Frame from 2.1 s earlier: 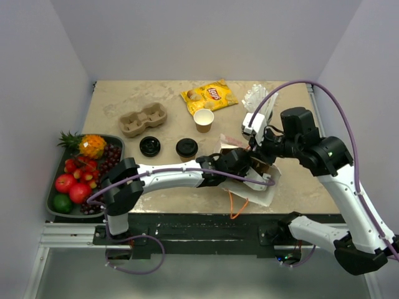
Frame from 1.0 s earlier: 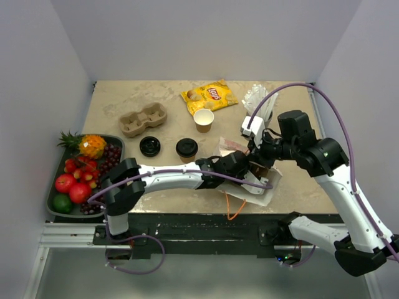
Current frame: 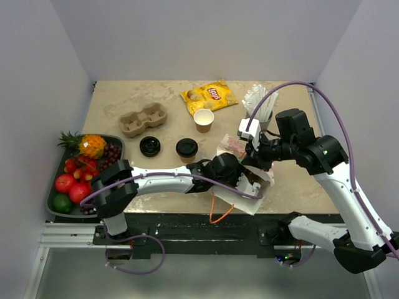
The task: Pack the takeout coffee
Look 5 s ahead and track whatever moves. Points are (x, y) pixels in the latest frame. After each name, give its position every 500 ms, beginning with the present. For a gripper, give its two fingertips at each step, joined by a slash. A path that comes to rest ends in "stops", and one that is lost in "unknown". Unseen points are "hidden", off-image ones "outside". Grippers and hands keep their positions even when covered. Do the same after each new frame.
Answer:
white paper bag with orange handles: (243, 175) (242, 176) (242, 175) (242, 174) (242, 174) (237, 174) (233, 169) (229, 163) (231, 178) (238, 175) (240, 177)
brown cardboard cup carrier: (246, 173) (245, 174) (244, 173) (243, 172) (242, 172) (241, 173) (233, 172) (226, 171) (232, 189) hidden hidden
robot's left gripper: (241, 161)/(239, 167) (243, 162)/(240, 168) (242, 157)/(237, 168) (237, 159)/(233, 173) (235, 166)/(233, 174) (230, 173)/(228, 181) (250, 137)/(251, 154) (224, 103)/(231, 124) (189, 99)/(201, 117) (214, 128)/(212, 151) (229, 157)/(224, 170)
robot's right gripper: (242, 162)/(242, 162) (241, 164)/(241, 163) (241, 160)/(241, 160) (240, 157)/(240, 156) (240, 157)/(240, 157) (249, 155)/(249, 155) (246, 148)/(246, 148) (228, 132)/(228, 132) (233, 152)/(233, 152) (236, 143)/(236, 143) (238, 143)/(238, 143)

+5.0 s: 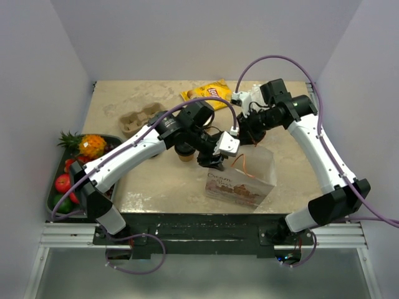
white paper bag with orange handles: (241, 177) (241, 173) (243, 154) (245, 157) (245, 156) (244, 152) (242, 151) (241, 163) (238, 170) (233, 164) (234, 153)
brown cardboard cup carrier: hidden hidden hidden hidden hidden (242, 163) (241, 160) (241, 168) (241, 174) (235, 169) (237, 156)
robot's left gripper: (228, 159)/(224, 170) (233, 147)/(233, 147) (228, 155)/(228, 155) (229, 153)/(229, 153) (231, 149)/(231, 149) (229, 147)/(229, 147) (224, 145)/(220, 171) (183, 90)/(197, 118) (170, 96)/(187, 119) (174, 97)/(190, 118) (171, 96)/(188, 116)
robot's right gripper: (238, 143)/(238, 143) (238, 130)/(239, 129) (243, 126)/(243, 126) (242, 126)/(243, 126) (242, 119)/(242, 119) (240, 116)/(240, 116) (240, 127)/(240, 126) (239, 138)/(239, 138) (237, 168)/(237, 168) (235, 139)/(235, 139) (239, 131)/(239, 131)

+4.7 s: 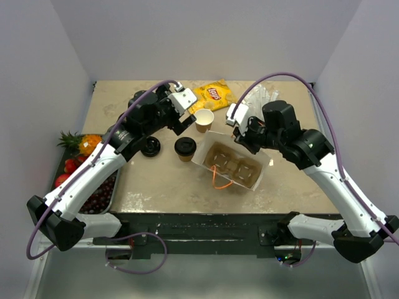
white paper bag with orange handles: (231, 161) (236, 150) (231, 152) (232, 157) (243, 163) (234, 166) stops
brown cardboard cup carrier: (233, 166) (239, 150) (234, 153) (231, 162) (246, 168) (237, 171) stops
robot's left gripper: (174, 96)/(190, 116) (171, 96)/(189, 116) (171, 97)/(188, 117) (171, 109)/(187, 128) (175, 125)/(181, 144) (184, 131)/(180, 150) (187, 132)/(183, 149) (187, 133)/(184, 150) (188, 137)/(185, 153) (189, 134)/(187, 151) (188, 133)/(187, 151)
robot's right gripper: (235, 139)/(235, 139) (239, 125)/(239, 125) (232, 141)/(232, 141) (235, 130)/(235, 130) (242, 140)/(242, 140) (237, 145)/(237, 145) stops

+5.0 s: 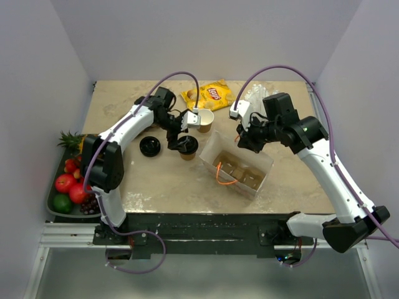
white paper bag with orange handles: (237, 166) (237, 166) (238, 165) (238, 165) (239, 164) (241, 163) (240, 153) (241, 147) (248, 156) (245, 157) (245, 157)
brown cardboard cup carrier: (239, 171) (239, 171) (239, 171) (240, 171) (241, 170) (244, 169) (243, 158) (243, 149) (247, 159) (248, 163) (250, 165)
brown coffee cup with black lid: (188, 148) (188, 147) (188, 146) (188, 146) (187, 137) (190, 121) (194, 109) (191, 102) (209, 122) (234, 151) (241, 156)
robot's left gripper: (188, 133)/(187, 151) (188, 132)/(188, 148) (188, 134)/(187, 149) (188, 134)/(188, 148) (183, 134)/(185, 149) (176, 95)/(184, 116) (180, 96)/(192, 119) (176, 90)/(189, 113) (193, 107)/(201, 134) (229, 140)/(227, 165) (238, 146)/(235, 170)
robot's right gripper: (239, 144)/(239, 144) (239, 144)/(239, 144) (239, 144)/(239, 144) (239, 145)/(239, 145) (242, 141)/(242, 141) (236, 143)/(236, 143) (241, 134)/(241, 134) (245, 126)/(245, 126) (239, 140)/(239, 140) (243, 134)/(243, 134) (249, 135)/(249, 134)

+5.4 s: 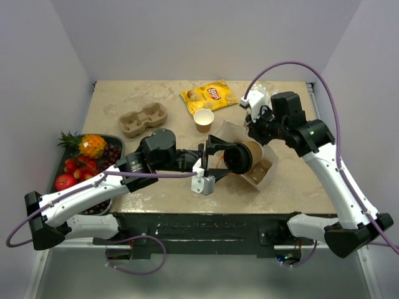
white paper bag with orange handles: (246, 156) (245, 155) (245, 155) (246, 157) (247, 159) (247, 155) (248, 152) (247, 148) stops
brown cardboard cup carrier: (253, 165) (253, 163) (250, 163) (252, 162) (254, 161) (254, 160) (254, 159) (254, 157) (252, 155) (249, 151) (249, 152)
brown coffee cup with black lid: (243, 156) (241, 155) (242, 158) (247, 157) (252, 156) (252, 154) (252, 153) (252, 150) (252, 145) (232, 107) (194, 143)
robot's left gripper: (237, 147)/(233, 170) (235, 148)/(233, 171) (237, 150)/(234, 172) (247, 147)/(242, 168) (251, 147)/(248, 168) (249, 149)/(248, 171) (249, 145)/(252, 167) (246, 139)/(253, 159) (246, 133)/(255, 153) (224, 94)/(237, 117) (193, 144)/(200, 163)
robot's right gripper: (249, 134)/(249, 134) (248, 132)/(248, 132) (248, 132)/(248, 132) (248, 132)/(248, 132) (244, 136)/(244, 136) (243, 137)/(243, 137) (247, 130)/(247, 130) (250, 125)/(250, 125) (258, 121)/(259, 121) stops

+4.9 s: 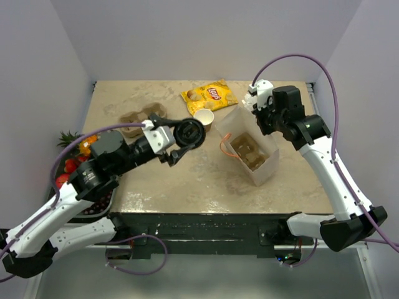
brown coffee cup with black lid: (190, 134) (207, 170) (214, 170) (213, 173) stops
robot's left gripper: (185, 123)/(196, 144) (204, 160)/(210, 177) (209, 160)/(216, 176) (210, 162)/(216, 178) (209, 165)/(215, 180) (210, 163)/(217, 180) (209, 165)/(215, 184) (214, 164)/(218, 182) (214, 166)/(217, 182) (213, 163)/(218, 180) (214, 162)/(218, 178)

